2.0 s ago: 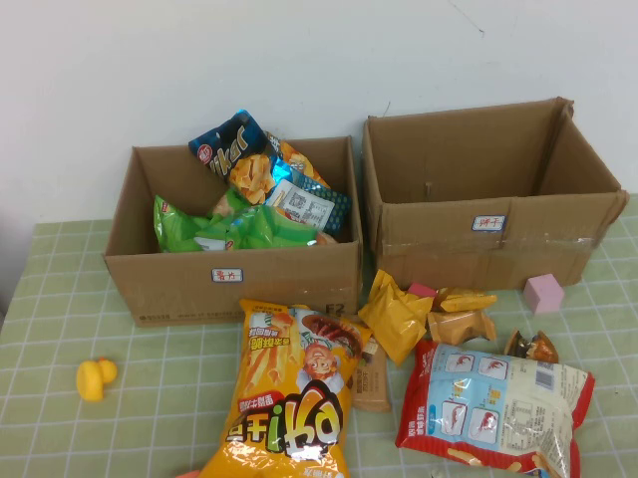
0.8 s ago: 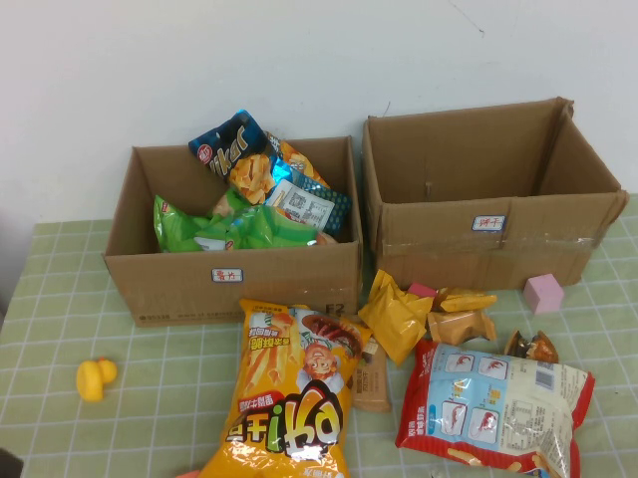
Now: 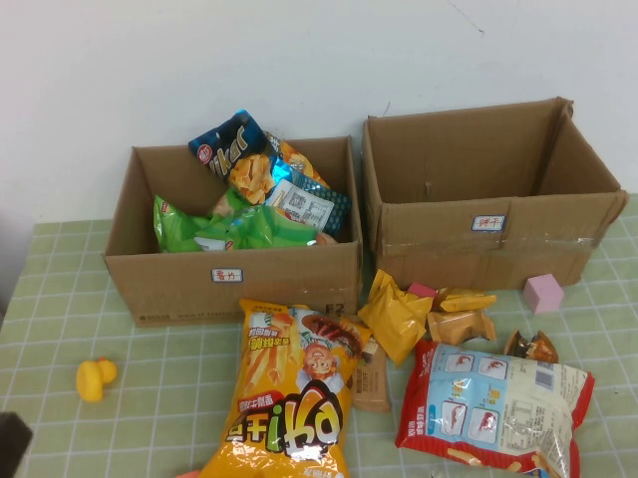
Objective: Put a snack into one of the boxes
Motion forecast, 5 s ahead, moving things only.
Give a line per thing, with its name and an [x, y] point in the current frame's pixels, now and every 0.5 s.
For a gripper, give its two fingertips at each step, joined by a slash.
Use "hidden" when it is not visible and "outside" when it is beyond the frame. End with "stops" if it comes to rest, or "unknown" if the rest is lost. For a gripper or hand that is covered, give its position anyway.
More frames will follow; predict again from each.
flat brown biscuit packet: [368, 368] [368, 368] [368, 368] [368, 368] [368, 368] [368, 368] [364, 374] [361, 380] stops
robot's left gripper: [14, 425]/[14, 425] [115, 456]/[115, 456] [214, 413]/[214, 413] [354, 352]/[354, 352] [394, 315]/[423, 337] [397, 304]/[449, 327] [390, 326]/[418, 340] [442, 263]/[473, 285] [486, 130]/[520, 146] [396, 153]/[433, 162] [410, 179]/[417, 184]

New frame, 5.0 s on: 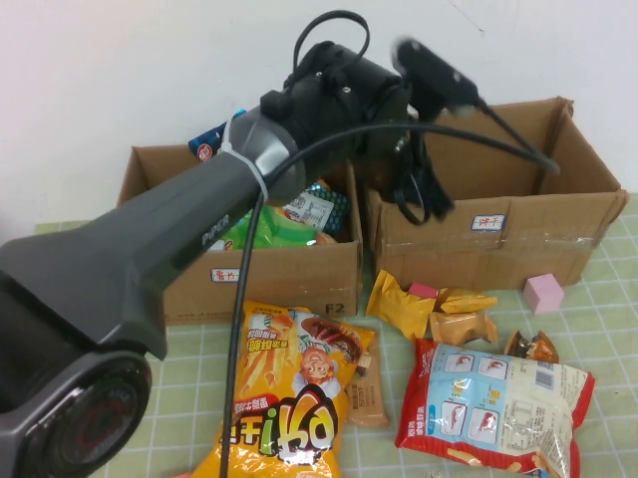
small yellow snack packet: [401, 306] [401, 306] [401, 308] [401, 312] [412, 276] [431, 214] [450, 152] hidden hidden hidden hidden
red and light blue snack bag: [495, 409] [495, 409] [495, 409] [495, 411] [498, 416] [503, 422] [508, 428] stops
robot's left gripper: [410, 179]/[417, 184] [389, 297]/[421, 320] [395, 303]/[443, 331] [400, 295]/[449, 321] [403, 318]/[419, 327] [460, 272]/[475, 288] [475, 121]/[493, 132] [390, 151]/[437, 173] [385, 73]/[386, 74] [307, 189]/[308, 189] [165, 276]/[165, 277]

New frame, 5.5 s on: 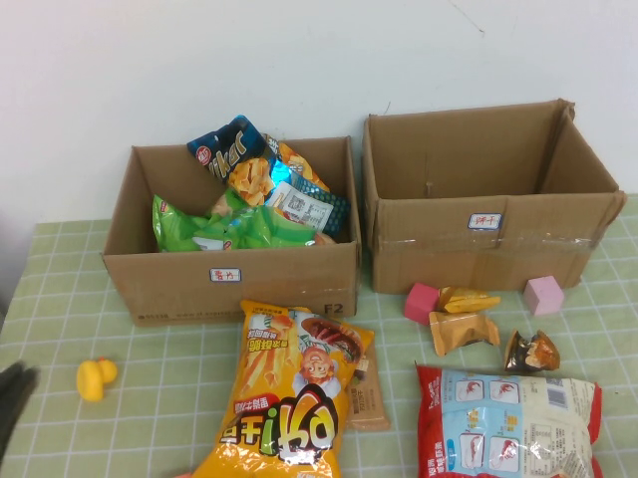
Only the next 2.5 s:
robot's left gripper: [30, 367]/[31, 367] outside outside stops

